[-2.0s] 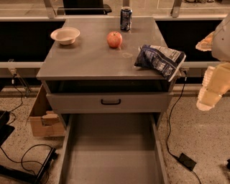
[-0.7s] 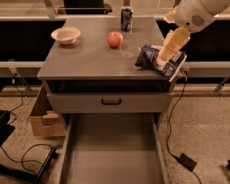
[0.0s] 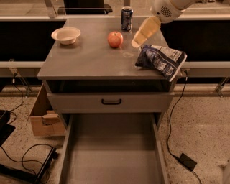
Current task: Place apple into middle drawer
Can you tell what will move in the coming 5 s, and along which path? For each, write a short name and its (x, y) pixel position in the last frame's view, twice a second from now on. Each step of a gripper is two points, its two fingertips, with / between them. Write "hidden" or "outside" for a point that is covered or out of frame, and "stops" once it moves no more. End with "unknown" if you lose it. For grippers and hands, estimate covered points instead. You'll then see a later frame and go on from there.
red apple: (115, 40) (115, 40) (115, 40) (115, 40) (115, 40) (113, 40) (111, 40) (110, 38) (111, 36) (113, 29) (128, 12)
robot gripper with yellow fingers: (134, 45)/(152, 10) (133, 43)/(151, 10) (128, 40)/(147, 9) (118, 40)/(136, 15) (108, 44)/(123, 24) (107, 46)/(119, 30) (107, 48)/(115, 35) (106, 46)/(113, 33) (106, 43)/(114, 30) (109, 37)/(117, 23) (123, 17)/(132, 8)

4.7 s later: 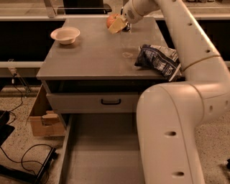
red apple: (115, 23) (135, 6) (144, 11) (147, 26) (143, 71) (139, 85) (137, 101) (136, 119) (135, 141) (130, 148) (126, 149)
robot gripper with yellow fingers: (111, 31)/(119, 17) (129, 10)/(139, 4) (136, 16)/(148, 7) (137, 36)/(151, 17) (133, 81)/(146, 62) (132, 95)/(142, 77) (130, 111)/(139, 94) (129, 129)/(138, 112) (129, 151)/(138, 135) (122, 157)/(133, 143) (119, 157)/(129, 144)

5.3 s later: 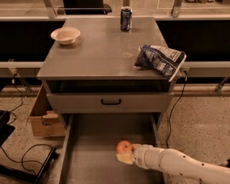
red apple: (125, 149) (118, 146) (114, 144) (109, 145) (109, 145) (108, 146) stops
robot gripper with yellow fingers: (118, 157)/(128, 144) (112, 154)/(122, 141) (108, 152)/(117, 139) (104, 153)/(113, 139) (103, 153)/(113, 139) (102, 154)/(113, 139) (101, 158)/(116, 137) (101, 162)/(120, 134) (106, 164)/(122, 132) (113, 165)/(127, 129) (126, 163)/(136, 123)

